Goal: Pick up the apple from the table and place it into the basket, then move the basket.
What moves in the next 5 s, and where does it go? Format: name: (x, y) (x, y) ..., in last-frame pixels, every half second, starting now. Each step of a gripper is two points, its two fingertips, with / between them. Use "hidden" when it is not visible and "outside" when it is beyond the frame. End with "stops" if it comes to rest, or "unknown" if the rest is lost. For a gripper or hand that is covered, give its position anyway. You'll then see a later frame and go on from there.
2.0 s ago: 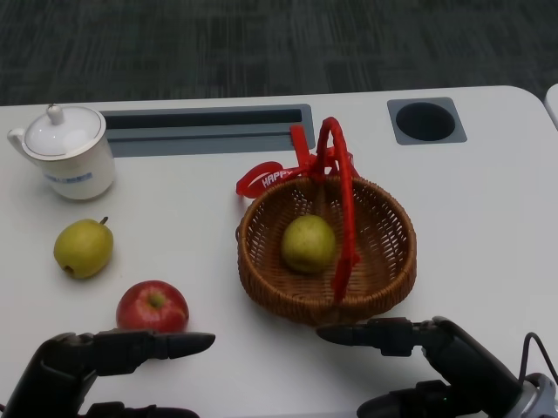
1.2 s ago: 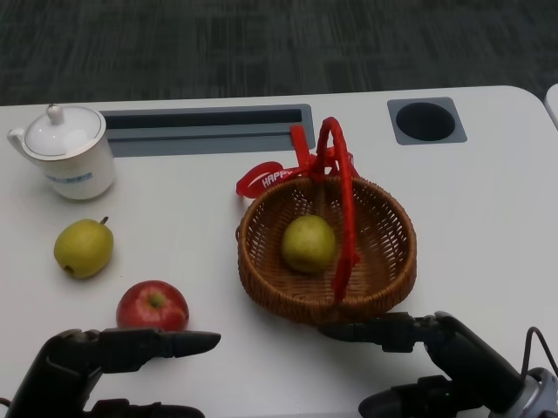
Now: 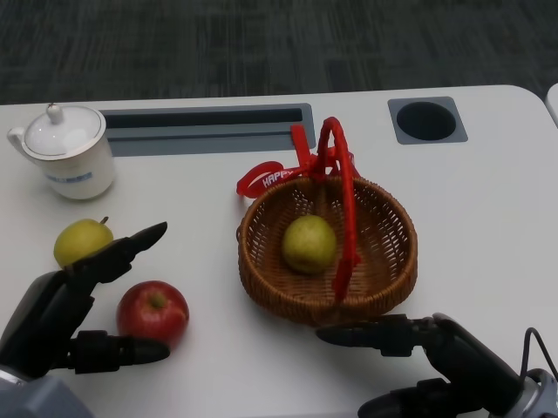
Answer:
red apple: (153, 317) (158, 299) (166, 299) (185, 292) (215, 251) (259, 210) (284, 219) (293, 255) (301, 281) stops
left gripper: (169, 351)/(167, 225) (182, 343)/(176, 229) (195, 342)/(187, 236) (214, 338)/(212, 232) (244, 302)/(245, 186) (287, 266)/(293, 144) (310, 268)/(319, 160) (307, 254)/(306, 136) (303, 262)/(298, 124) (239, 296)/(240, 166) (212, 325)/(232, 207)
right gripper: (357, 413)/(316, 333) (365, 416)/(322, 338) (366, 416)/(321, 343) (366, 416)/(320, 344) (364, 416)/(320, 341) (364, 412)/(322, 336) (365, 415)/(324, 339) (368, 412)/(330, 335) (371, 408)/(334, 334) (426, 376)/(386, 301) (452, 326)/(402, 257)

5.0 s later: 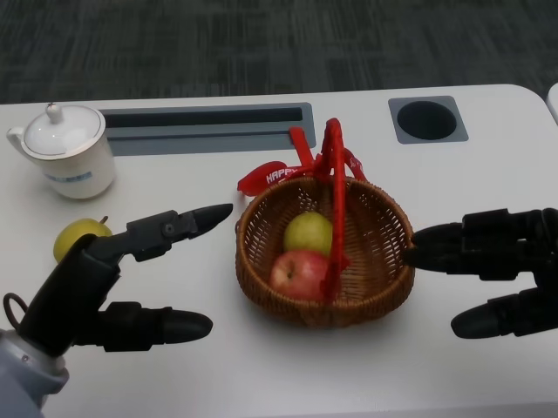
red apple: (301, 280) (301, 280) (302, 280) (297, 284) (304, 260) (313, 228) (353, 191) (394, 154) (419, 142) (412, 144) (412, 144)
wicker basket with red handle: (327, 244) (327, 244) (326, 245) (324, 249) (332, 229) (343, 204) (387, 175) (431, 147) (458, 137) (450, 145) (450, 145)
yellow-green pear: (310, 239) (310, 239) (310, 239) (310, 239) (322, 222) (336, 202) (384, 177) (433, 153) (462, 147) (460, 152) (460, 152)
left gripper: (212, 325)/(232, 207) (202, 344)/(232, 249) (205, 350)/(233, 258) (211, 356)/(237, 264) (217, 358)/(240, 267) (222, 360)/(243, 268) (219, 386)/(238, 310) (215, 413)/(232, 352) (210, 416)/(227, 361) (213, 416)/(230, 352) (213, 411)/(230, 340)
right gripper: (452, 326)/(402, 257) (442, 287)/(377, 232) (429, 293)/(357, 257) (418, 321)/(347, 298) (411, 308)/(350, 283) (405, 284)/(357, 253) (418, 249)/(381, 217) (430, 214)/(406, 182) (446, 203)/(426, 168) (430, 207)/(407, 164) (416, 206)/(401, 137)

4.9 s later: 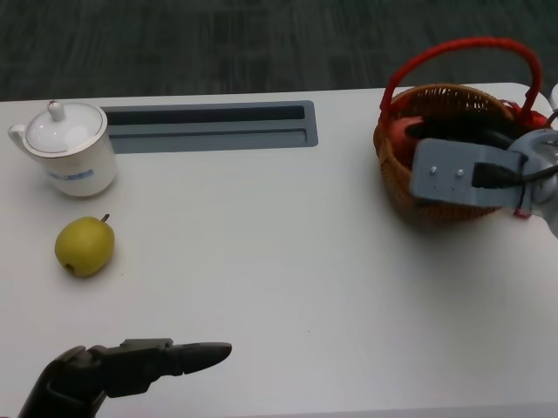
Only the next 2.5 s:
left gripper: (214, 416)/(231, 347) (207, 385)/(224, 309) (199, 352)/(217, 271) (191, 342)/(208, 259) (189, 338)/(205, 254) (189, 335)/(205, 253)
right gripper: (418, 197)/(405, 132) (408, 241)/(382, 157) (397, 285)/(359, 183) (355, 313)/(322, 222) (333, 335)/(298, 256) (332, 339)/(297, 263)

